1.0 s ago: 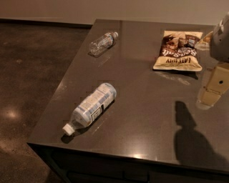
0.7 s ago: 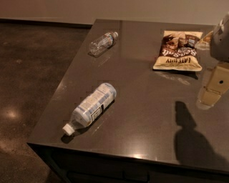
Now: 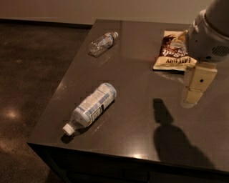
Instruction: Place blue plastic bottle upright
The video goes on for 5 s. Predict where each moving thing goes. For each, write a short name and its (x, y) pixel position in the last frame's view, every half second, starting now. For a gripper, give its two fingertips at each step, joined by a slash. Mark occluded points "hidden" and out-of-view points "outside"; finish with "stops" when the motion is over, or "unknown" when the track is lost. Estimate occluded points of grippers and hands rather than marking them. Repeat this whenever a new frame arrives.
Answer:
plastic bottle with blue and white label: (92, 108) (92, 108) (92, 108) (92, 108) (92, 108) (92, 108) (92, 108) (92, 108) (94, 107) (97, 96) (101, 83)
robot gripper: (187, 105)/(172, 44) (169, 108)/(146, 50) (151, 111)/(120, 56) (135, 116)/(97, 64) (122, 123)/(82, 77) (112, 128)/(71, 88) (108, 130)/(69, 94) (101, 128)/(73, 100) (93, 122)/(79, 103) (95, 111)/(82, 91) (97, 95)/(86, 75)

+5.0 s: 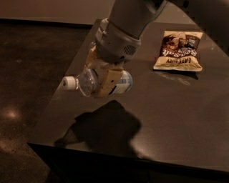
plastic bottle with blue and white label: (101, 83) (105, 78) (110, 73) (114, 69) (116, 67) (118, 65) (117, 67) (115, 69) (113, 74) (110, 77) (107, 81)
robot gripper: (97, 95)/(86, 75) (100, 88)/(92, 71) (102, 81)/(97, 66) (105, 75)/(102, 62) (108, 72)/(107, 59) (110, 69)/(112, 56) (110, 70)/(112, 57) (109, 74)/(110, 59) (107, 79)/(108, 64) (104, 83)/(104, 67) (101, 86)/(101, 70)

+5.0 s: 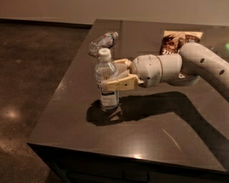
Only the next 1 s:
robot gripper: (101, 86)/(101, 70) (104, 91)/(101, 69) (116, 103)/(104, 61)

